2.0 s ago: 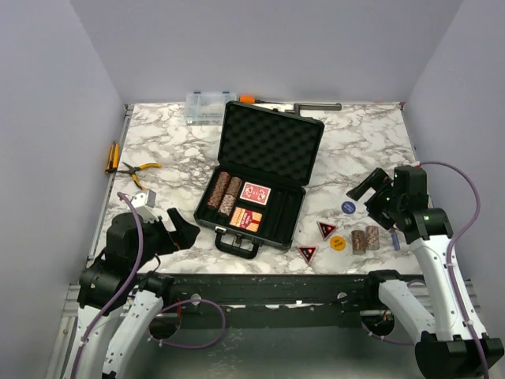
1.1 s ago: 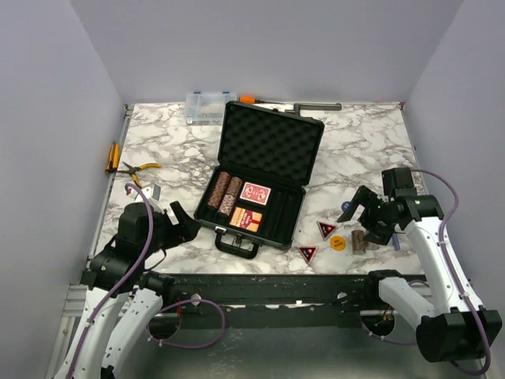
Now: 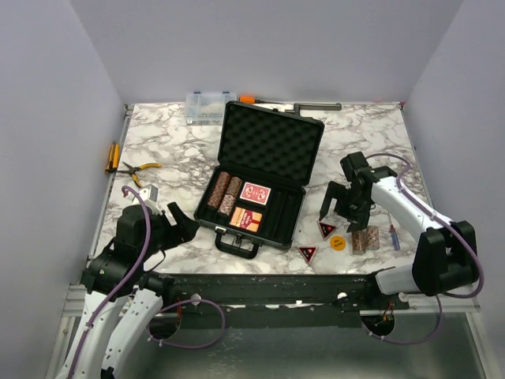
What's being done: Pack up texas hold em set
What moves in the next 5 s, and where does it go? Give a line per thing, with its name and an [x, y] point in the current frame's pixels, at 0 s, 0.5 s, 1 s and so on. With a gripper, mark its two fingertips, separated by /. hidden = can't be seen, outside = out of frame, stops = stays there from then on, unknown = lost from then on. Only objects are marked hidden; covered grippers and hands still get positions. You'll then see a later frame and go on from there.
red and black triangular button: [326, 229] [326, 229] [326, 229] [326, 229] [326, 229] [326, 229] [326, 229] [328, 226] [329, 223] [329, 214] [322, 195]
robot's right gripper: [321, 219]/[346, 230] [318, 217]/[343, 228] [318, 214]/[340, 227] [317, 217]/[338, 231] [318, 220]/[338, 232] [318, 221]/[335, 231] [320, 221]/[334, 229] [322, 219]/[337, 227] [323, 216]/[338, 225] [323, 207]/[338, 217] [317, 185]/[332, 196]

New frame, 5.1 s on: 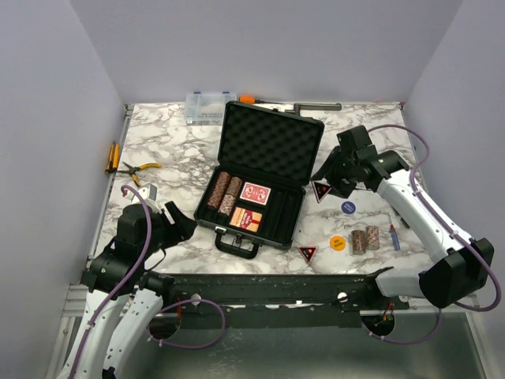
red and black triangular button: [320, 190] [296, 182] [283, 186] [270, 190] [257, 194] stops
robot's right gripper: [314, 180]/[328, 191] [288, 173]/[303, 182] [268, 179]/[283, 187] [256, 181]/[270, 190] [251, 187]/[265, 196] [249, 187]/[262, 196] [247, 187]/[261, 195] [249, 185]/[263, 192] [252, 186]/[265, 193] [251, 185]/[264, 193] [247, 181]/[266, 194]

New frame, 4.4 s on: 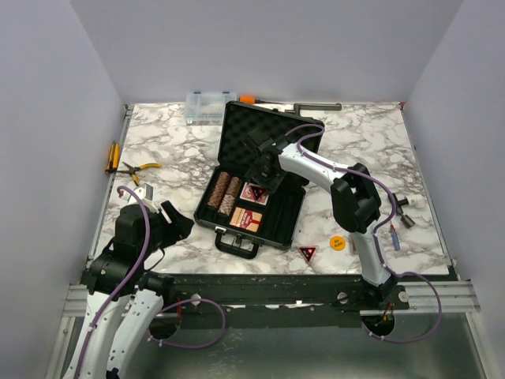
robot's left gripper: [176, 227]/[192, 220] [176, 227]/[192, 220] [176, 227]/[192, 220] [177, 226]/[195, 220] [180, 223]/[202, 217] [216, 224]/[240, 226] [278, 234]/[301, 245] [306, 238]/[329, 251] [302, 244]/[325, 256] [298, 247]/[320, 260] [297, 247]/[319, 259]
robot's right gripper: [251, 185]/[265, 194] [248, 182]/[267, 194] [245, 179]/[266, 190] [267, 187]/[291, 196] [301, 212]/[329, 222] [306, 184]/[336, 196] [328, 150]/[359, 166] [360, 138]/[390, 158] [365, 135]/[394, 156] [365, 138]/[394, 159] [363, 141]/[392, 161]

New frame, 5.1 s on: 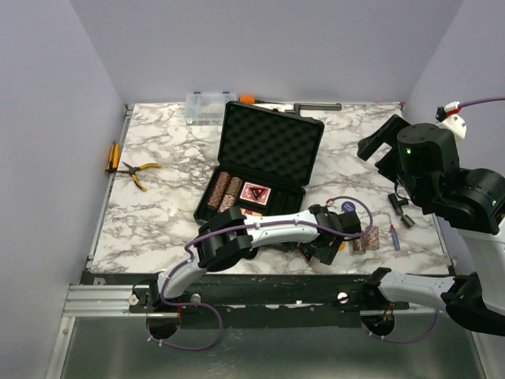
robot's left gripper: [297, 247]/[319, 259] [300, 246]/[322, 258] [302, 247]/[323, 260] [300, 248]/[319, 264] [302, 248]/[319, 265] [304, 248]/[319, 263] [306, 248]/[318, 261] [302, 249]/[314, 262] [306, 241]/[320, 253] [291, 219]/[306, 231] [254, 202]/[271, 207]
robot's right gripper: [363, 141]/[392, 161] [362, 144]/[392, 164] [363, 144]/[393, 164] [363, 145]/[393, 165] [360, 144]/[390, 164] [358, 144]/[388, 164] [354, 145]/[384, 164] [355, 143]/[384, 163] [358, 141]/[386, 162] [359, 139]/[385, 161] [351, 142]/[378, 163]

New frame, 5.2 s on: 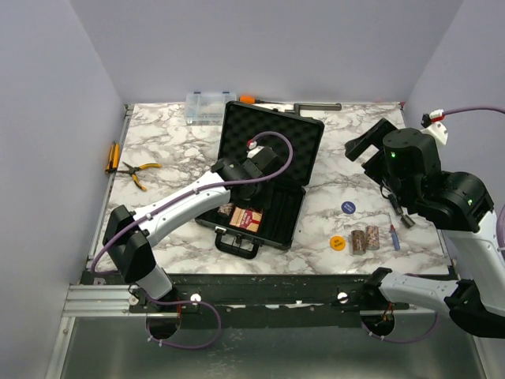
robot's left gripper: [245, 201]/[263, 204] [241, 209]/[259, 210] [238, 216]/[255, 216] [238, 217]/[255, 216] [236, 219]/[252, 218] [236, 219]/[252, 218] [230, 212]/[258, 209] [215, 206]/[243, 201] [185, 234]/[212, 231] [186, 234]/[211, 233] [188, 234]/[213, 236]
robot's right gripper: [349, 143]/[375, 164] [349, 147]/[374, 169] [343, 155]/[368, 176] [341, 156]/[366, 177] [340, 157]/[365, 178] [339, 158]/[364, 178] [336, 159]/[362, 178] [338, 163]/[365, 179] [327, 188]/[356, 201] [323, 216]/[353, 226] [337, 222]/[364, 234]

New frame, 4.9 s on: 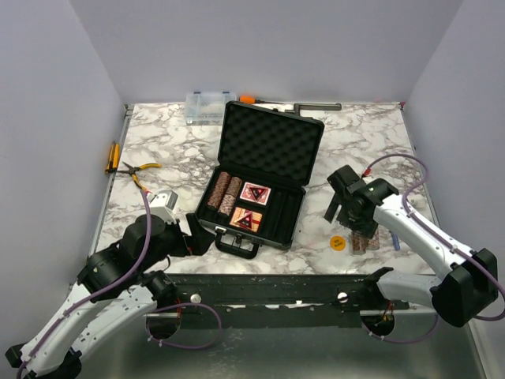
brown poker chip stack: [358, 242] [358, 242] [358, 242] [358, 242] [358, 241] [353, 236] [350, 233] [349, 233] [349, 232] [349, 232] [347, 220]
robot's right gripper: [333, 221]/[360, 233] [338, 223]/[365, 234] [339, 223]/[366, 234] [346, 235]/[369, 248] [346, 233]/[366, 246] [338, 228]/[358, 240] [339, 223]/[357, 234] [343, 225]/[357, 233] [345, 228]/[356, 234] [346, 228]/[356, 234] [344, 216]/[354, 221]

